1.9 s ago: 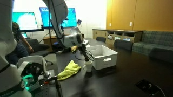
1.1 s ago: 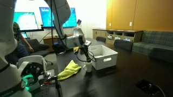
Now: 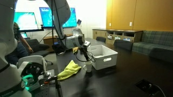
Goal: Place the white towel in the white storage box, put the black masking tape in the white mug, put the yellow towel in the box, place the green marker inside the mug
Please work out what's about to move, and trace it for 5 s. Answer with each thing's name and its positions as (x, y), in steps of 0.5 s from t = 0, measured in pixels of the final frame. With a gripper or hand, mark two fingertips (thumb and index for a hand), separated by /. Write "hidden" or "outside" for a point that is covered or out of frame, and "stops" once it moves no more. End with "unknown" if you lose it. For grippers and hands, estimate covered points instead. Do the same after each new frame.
gripper: (88, 61)/(87, 58) (81, 61)/(79, 57) (77, 61)/(76, 58) (79, 63)/(77, 60) (76, 64)/(73, 60) (78, 66)/(75, 63) (79, 68)/(77, 64) (79, 69)/(77, 66) (78, 69)/(77, 67) (78, 66)/(78, 65) (79, 62)/(79, 62)

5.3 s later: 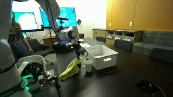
yellow towel: (71, 69) (76, 63) (77, 72) (77, 72) (77, 72) (77, 72) (77, 72) (77, 72) (77, 72) (77, 72) (76, 67)
human hand on the left: outside (14, 13)/(18, 15) (15, 17)/(18, 18) (9, 22)/(12, 23) outside outside (19, 25)/(22, 27) outside outside outside outside
gripper: (79, 59)/(79, 58) (77, 51)/(76, 51) (75, 42)/(75, 42) (76, 42)/(76, 42) (72, 57)/(70, 56) (75, 64)/(71, 62) (81, 65)/(77, 63) (81, 67)/(76, 65) (80, 69)/(76, 67) (79, 68)/(78, 67) (80, 63)/(79, 63)

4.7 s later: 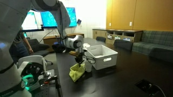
yellow towel: (77, 72) (76, 63) (74, 54) (72, 44) (75, 38) (85, 35) (95, 37) (100, 41) (101, 43) (103, 54) (103, 57)
human hand on the right: (33, 52)/(33, 54) (33, 52)/(33, 54) (34, 52)/(34, 55) (36, 51)/(36, 54) (38, 50)/(38, 52) (37, 51)/(37, 53) (38, 50)/(38, 52) (38, 50)/(38, 52) (38, 50)/(38, 52) (39, 50)/(39, 52) (40, 51)/(40, 53)
human hand on the left: outside outside (17, 8)/(21, 9) (24, 6)/(27, 8) (34, 11)/(38, 13) (41, 18)/(44, 19) (41, 24)/(44, 25) (42, 30)/(45, 31) (43, 30)/(46, 31) (40, 27)/(43, 29) outside
gripper: (80, 66)/(79, 66) (79, 59)/(78, 59) (75, 47)/(75, 47) (72, 35)/(72, 35) (76, 28)/(75, 28) (86, 26)/(85, 26) (96, 29)/(95, 29) (100, 33)/(100, 33) (102, 36)/(102, 36) (104, 36)/(102, 37) (102, 35)/(98, 37)

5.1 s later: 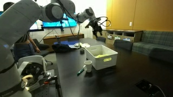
human hand on the right: (40, 51)/(40, 53) (40, 51)/(39, 53) (39, 51)/(39, 54) (38, 51)/(37, 54) (36, 52)/(36, 54) stops
gripper: (102, 35)/(98, 38) (99, 39)/(94, 41) (94, 47)/(89, 48) (85, 57)/(81, 55) (78, 65)/(74, 62) (84, 65)/(78, 64) (86, 68)/(79, 67) (84, 71)/(77, 69) (84, 72)/(77, 69) (85, 72)/(78, 69) (85, 68)/(79, 66)

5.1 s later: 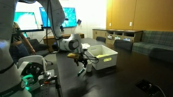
green marker: (81, 71) (81, 71) (81, 71) (81, 72) (81, 72) (82, 72) (84, 72) (82, 73) (79, 72) (77, 67) (78, 62)
gripper: (85, 67)/(78, 66) (81, 70)/(75, 68) (79, 74)/(75, 70) (83, 74)/(77, 71) (85, 75)/(79, 72) (85, 75)/(80, 73) (84, 74)/(82, 74) (82, 75)/(80, 75) (79, 75)/(78, 75) (76, 70)/(75, 70) (77, 64)/(76, 64)

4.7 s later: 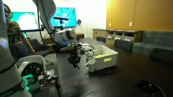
green marker: (77, 65) (79, 61) (83, 57) (86, 54) (88, 52) (89, 54) (90, 55) (91, 56) (92, 57) (93, 58) (92, 61)
human hand on the left: outside (11, 22)/(14, 24) (14, 24)/(18, 25) (18, 26)/(22, 27) (20, 27)/(24, 28) (22, 30)/(25, 31) (24, 32)/(27, 33) (24, 33)/(27, 35) (24, 34)/(27, 36) (24, 35)/(27, 37) outside
gripper: (76, 68)/(75, 68) (78, 62)/(77, 62) (82, 56)/(81, 56) (87, 52)/(85, 53) (89, 53)/(87, 53) (89, 54)/(88, 54) (90, 55)/(89, 55) (91, 56)/(90, 56) (92, 57)/(91, 57) (93, 57)/(92, 57) (96, 57)/(90, 57)

